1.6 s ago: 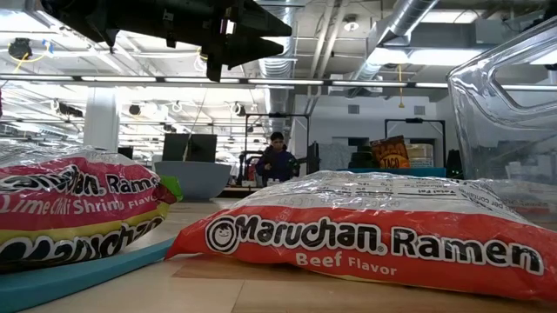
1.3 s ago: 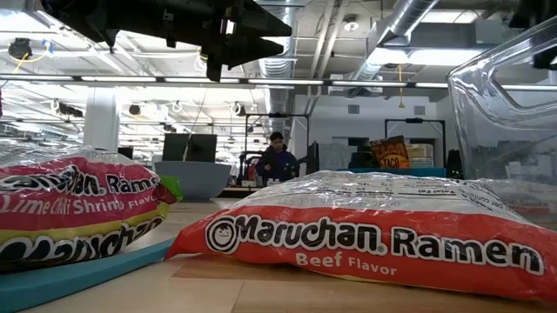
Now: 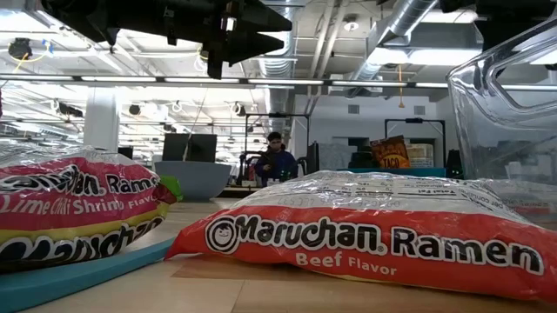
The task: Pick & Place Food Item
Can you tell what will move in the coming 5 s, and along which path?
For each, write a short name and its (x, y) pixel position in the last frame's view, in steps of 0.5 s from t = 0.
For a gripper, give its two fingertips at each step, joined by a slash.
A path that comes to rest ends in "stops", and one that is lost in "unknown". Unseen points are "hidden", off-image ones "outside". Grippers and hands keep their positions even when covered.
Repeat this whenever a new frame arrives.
pink lime chili shrimp ramen packet: (65, 209) (65, 209) (65, 209) (65, 209) (65, 209) (65, 209) (64, 210) (59, 213) (54, 214) (49, 213) (72, 198)
robot's left gripper: (284, 42)/(290, 25) (285, 57)/(290, 42) (215, 48)/(204, 24) (221, 95)/(205, 69) (192, 123)/(166, 92) (197, 171)/(171, 145) (191, 174)/(162, 146) (186, 212)/(152, 186) (169, 217)/(133, 188) (163, 215)/(137, 194) (157, 205)/(156, 204)
robot's right gripper: (481, 87)/(482, 87) (479, 87)/(480, 87) (476, 95)/(476, 94) (462, 94)/(463, 94) stops

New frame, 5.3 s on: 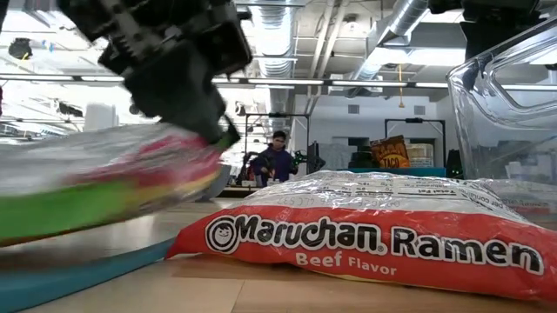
pink lime chili shrimp ramen packet: (96, 183) (156, 164) (216, 144) (277, 124) (297, 95) (302, 80) (302, 81) (301, 82) (305, 74) (309, 65) (310, 60)
robot's left gripper: (221, 142)/(221, 142) (261, 132)/(261, 132) (274, 118)/(274, 118) (284, 60)/(284, 60) (294, 36)/(294, 36) (297, 25)/(297, 25) (297, 26)/(297, 26) (297, 26)/(297, 26) (300, 13)/(300, 13) (301, 6)/(301, 6) (301, 3)/(301, 3)
robot's right gripper: (461, 92)/(462, 92) (459, 91)/(460, 92) (455, 90)/(456, 90) (426, 77)/(428, 79) (391, 54)/(393, 58) (377, 50)/(380, 55) (368, 46)/(373, 59) (360, 48)/(367, 64) (354, 45)/(362, 61) (354, 43)/(360, 57) (355, 43)/(360, 56)

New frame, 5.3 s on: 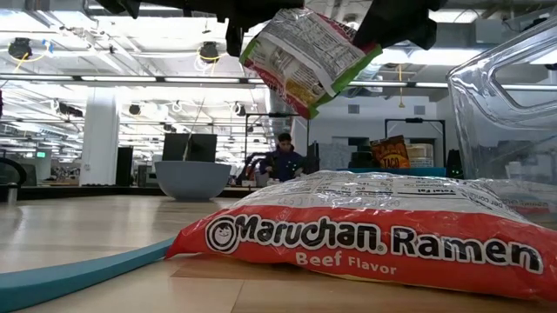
pink lime chili shrimp ramen packet: (310, 61) (311, 62) (388, 103) (394, 106) (423, 60) (481, 22) (544, 22) (555, 61) (554, 93) (547, 104) (554, 156)
robot's left gripper: (301, 3)/(301, 3) (301, 4)/(301, 3) (300, 12)/outside (297, 23)/(304, 3) stops
robot's right gripper: (356, 45)/(359, 54) (358, 50)/(358, 50) (363, 54)/(363, 54) (379, 52)/(379, 52) (397, 7)/(397, 7) outside outside outside outside outside outside

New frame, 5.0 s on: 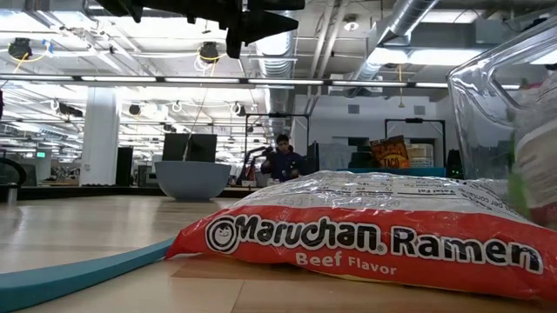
pink lime chili shrimp ramen packet: (554, 156) (548, 163) (548, 165) (548, 167) (548, 167) (548, 167) (548, 167) (548, 168) (546, 171) (545, 173) (543, 177)
robot's left gripper: (298, 22)/(303, 4) (298, 22)/(303, 5) (298, 22)/(303, 5) (298, 22)/(303, 5) (298, 22)/(303, 5) (298, 22)/(303, 6) (298, 22)/(303, 6) (298, 22)/(303, 6) (298, 23)/(303, 8) (298, 24)/(303, 8) (298, 31)/(302, 16)

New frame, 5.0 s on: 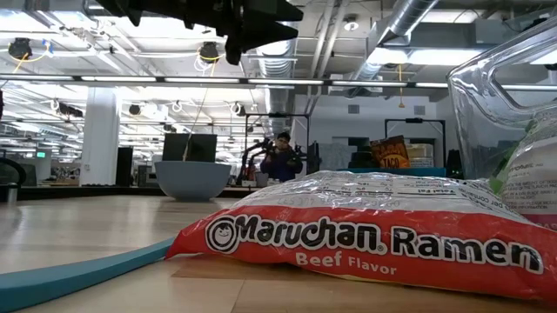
red beef ramen packet: (370, 233) (370, 233) (370, 233) (370, 233) (370, 233) (370, 233) (370, 232) (369, 227) (367, 221) (367, 218) (364, 207)
robot's left gripper: (298, 31)/(302, 16) (301, 59)/(300, 41) (296, 106)/(293, 88) (299, 136)/(294, 119) (306, 169)/(297, 154) (303, 174)/(290, 161) (309, 179)/(293, 163) (311, 206)/(293, 196) (301, 216)/(284, 209) (302, 209)/(297, 206) (303, 205)/(303, 205)
robot's right gripper: outside outside (491, 98)/(491, 98) (434, 74)/(434, 74) (414, 64)/(414, 64) stops

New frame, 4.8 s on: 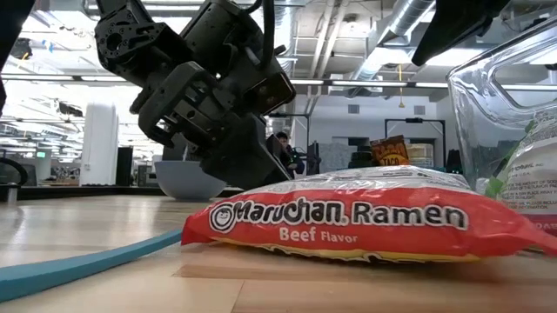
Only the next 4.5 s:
red beef ramen packet: (366, 216) (361, 193) (357, 170) (345, 148) (326, 126) (325, 106) (324, 102) (323, 101) (313, 119) (305, 132)
robot's left gripper: (303, 206)/(302, 206) (305, 195)/(305, 194) (310, 136)/(310, 136) (314, 62)/(314, 62) (312, 49)/(312, 49) (312, 30)/(312, 30) (311, 24)/(311, 24) (311, 24)/(311, 24) (305, 37)/(305, 37) (298, 53)/(298, 53)
robot's right gripper: (414, 63)/(414, 63) (414, 64)/(414, 64) (414, 64)/(414, 64) (414, 63)/(414, 63) (405, 60)/(405, 60) (393, 81)/(393, 81) (395, 112)/(395, 112) (353, 117)/(353, 117) (344, 127)/(344, 127) (358, 114)/(358, 114)

